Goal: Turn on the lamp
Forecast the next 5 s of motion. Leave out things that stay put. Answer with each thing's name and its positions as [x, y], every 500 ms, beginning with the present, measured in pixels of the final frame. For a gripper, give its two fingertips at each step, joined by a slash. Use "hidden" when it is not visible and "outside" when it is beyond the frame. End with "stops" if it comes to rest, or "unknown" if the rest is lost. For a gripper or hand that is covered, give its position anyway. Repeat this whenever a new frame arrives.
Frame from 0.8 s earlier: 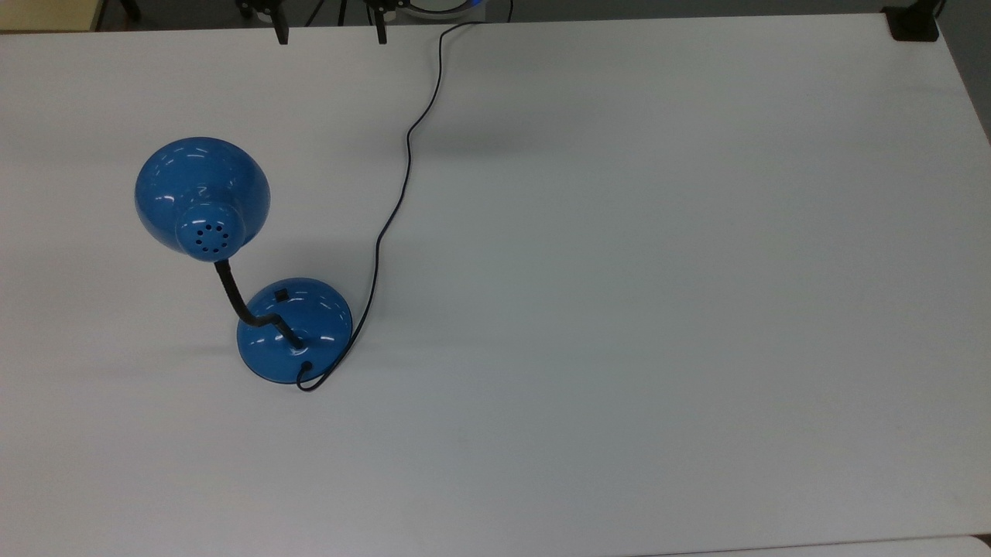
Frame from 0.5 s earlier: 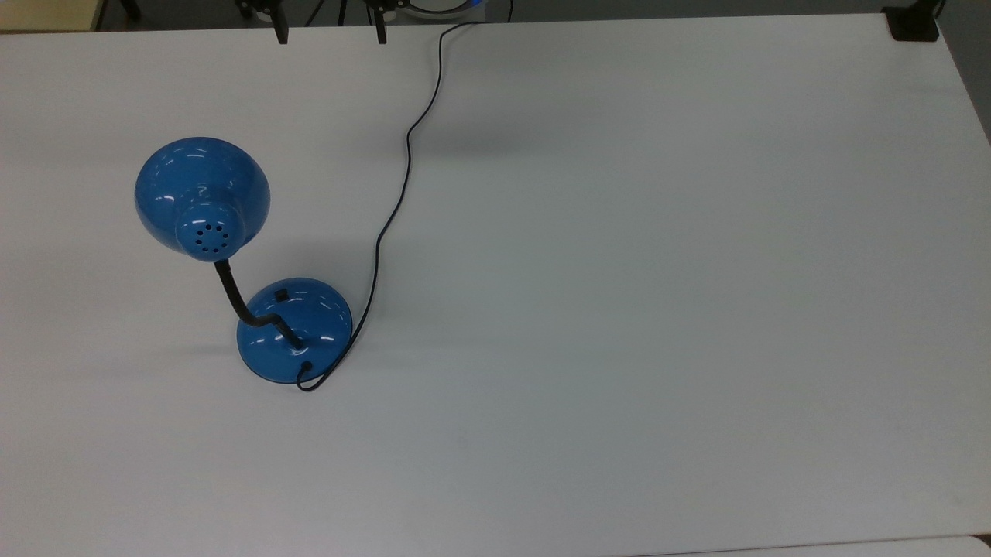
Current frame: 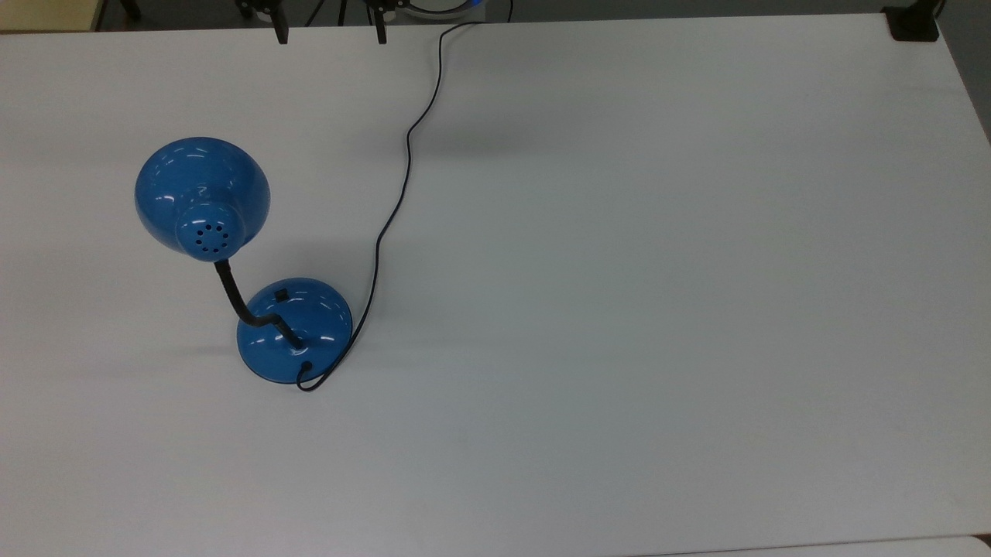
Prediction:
gripper: [289, 37]/[376, 36] [289, 37]/[376, 36] [290, 33]/[376, 32] [235, 47]/[311, 36] [243, 110]/[281, 105] [255, 163]/[256, 163] [245, 213]/[246, 213] [265, 262]/[266, 262] [270, 281]/[271, 281] [276, 293]/[276, 293] [276, 299]/[277, 299]

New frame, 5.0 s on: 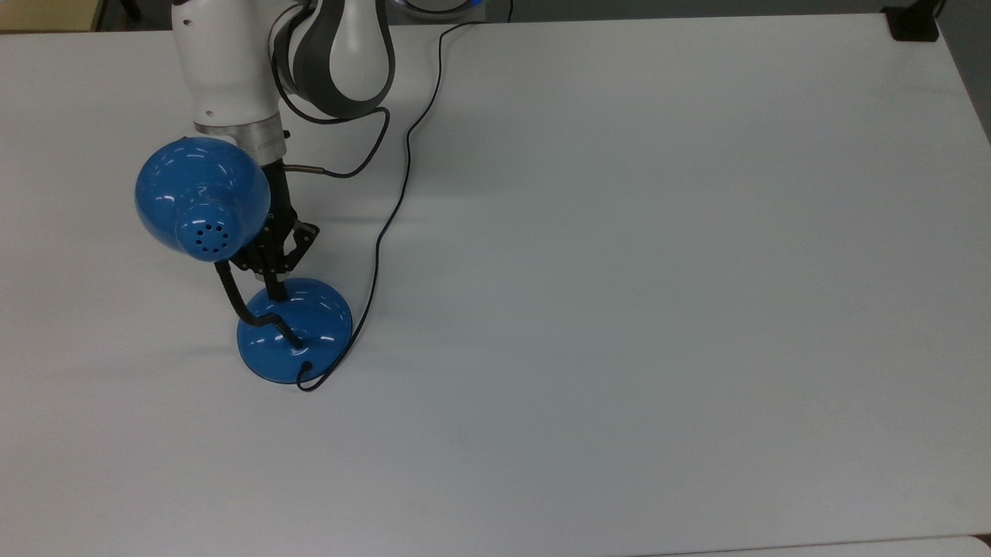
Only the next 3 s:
gripper: [276, 299]/[277, 299] [277, 300]/[278, 300] [278, 301]/[279, 301] [271, 237]/[272, 237] [222, 76]/[223, 76] [275, 31]/[329, 26] [269, 30]/[355, 30]

